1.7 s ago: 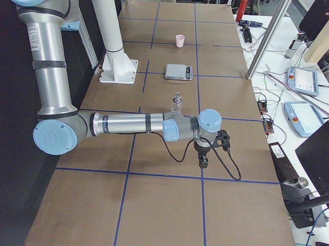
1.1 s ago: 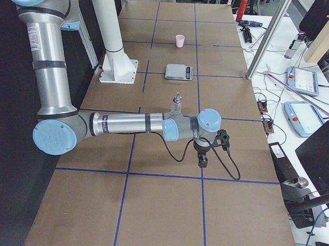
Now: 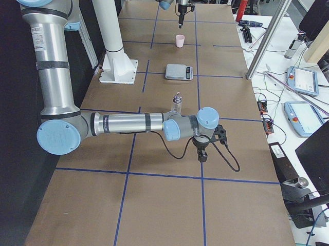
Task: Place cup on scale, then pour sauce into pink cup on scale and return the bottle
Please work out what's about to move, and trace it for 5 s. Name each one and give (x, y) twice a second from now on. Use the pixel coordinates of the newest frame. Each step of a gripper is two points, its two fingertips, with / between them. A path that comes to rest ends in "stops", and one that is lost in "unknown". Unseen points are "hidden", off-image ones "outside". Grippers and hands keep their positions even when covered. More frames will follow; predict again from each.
pink cup: (180, 41) (180, 41) (180, 41) (181, 41) (182, 42) (181, 48) (178, 56) (176, 64) stops
robot's left gripper: (181, 27)/(179, 30) (179, 32)/(178, 35) (179, 36)/(178, 39) (179, 39)/(179, 41) (180, 40)/(180, 40) (179, 49)/(179, 49) (175, 59)/(176, 59) (175, 62)/(175, 62) (175, 62)/(176, 64) (172, 50)/(173, 52) (172, 46)/(173, 47)
robot's right gripper: (195, 143)/(200, 159) (194, 143)/(199, 158) (193, 144)/(198, 160) (193, 144)/(197, 160) (193, 141)/(198, 156) (192, 138)/(198, 153) (192, 136)/(198, 151) (192, 137)/(198, 152) (192, 137)/(198, 151) (190, 132)/(196, 146) (176, 127)/(182, 139)

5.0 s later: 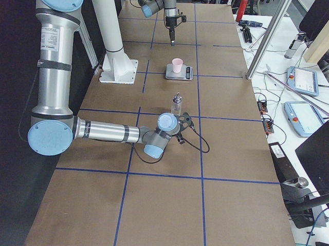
robot's left gripper: (172, 46)/(173, 47) (175, 44)/(176, 46) (180, 41)/(181, 42) (182, 40)/(183, 41) (182, 39)/(183, 41) (182, 39)/(183, 40) (182, 38)/(184, 40) (183, 38)/(185, 40) (184, 38)/(185, 39) (184, 38)/(185, 39) (186, 36)/(187, 38)
robot's right gripper: (175, 126)/(182, 139) (170, 111)/(178, 123) (168, 102)/(176, 113) (160, 103)/(167, 114) (163, 111)/(167, 123) (160, 109)/(164, 119) (159, 102)/(162, 112) (165, 100)/(167, 110) (170, 101)/(170, 112) (173, 102)/(172, 112) (174, 102)/(174, 112)

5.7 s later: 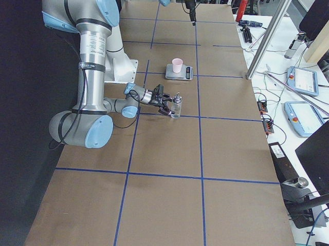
clear glass sauce bottle: (176, 106) (176, 106) (177, 105) (177, 103) (178, 101) (180, 94) (183, 85) (185, 80) (184, 74) (183, 71) (182, 70)
robot's left gripper: (195, 23)/(194, 26) (195, 15)/(193, 19) (194, 14)/(192, 18) (194, 13)/(192, 17) (195, 10)/(193, 14) stops
robot's right gripper: (175, 103)/(175, 113) (177, 104)/(177, 115) (178, 105)/(178, 115) (179, 107)/(179, 116) (180, 106)/(180, 113) (182, 99)/(183, 105) (186, 89)/(187, 94) (187, 84)/(188, 89) (186, 79)/(187, 82) (186, 78)/(188, 78) (183, 77)/(186, 74)

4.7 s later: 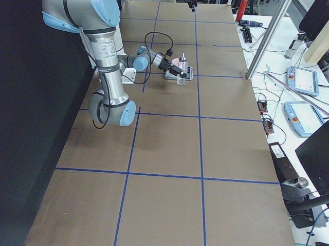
robot's right gripper: (185, 78)/(186, 76) (183, 76)/(185, 71) (182, 76)/(185, 70) (183, 77)/(186, 70) (183, 76)/(186, 68) (184, 75)/(187, 67) (185, 74)/(188, 65) (186, 73)/(188, 64) (186, 73)/(189, 64) (186, 73)/(189, 64) (185, 76)/(188, 68)

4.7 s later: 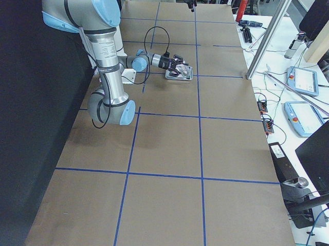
clear glass sauce bottle: (181, 68) (181, 69) (181, 70) (180, 72) (179, 74) (178, 84) (177, 94) (177, 99) (177, 102) stops
robot's right gripper: (186, 75)/(189, 66) (185, 77)/(188, 70) (184, 78)/(186, 74) (183, 78)/(185, 76) (182, 79)/(183, 81) (181, 87)/(181, 91) (179, 95)/(179, 102) (180, 101)/(180, 108) (180, 104)/(179, 111) stops

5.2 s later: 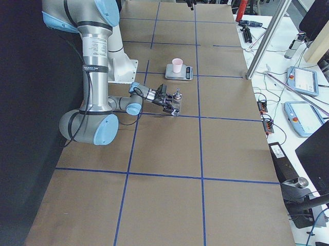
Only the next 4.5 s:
robot's right gripper: (180, 105)/(179, 112) (179, 104)/(178, 113) (179, 102)/(178, 112) (176, 101)/(175, 112) (169, 104)/(169, 114) (164, 113)/(165, 124) (166, 119)/(168, 131) (185, 120)/(187, 132) (214, 110)/(219, 122) (219, 118)/(226, 132)

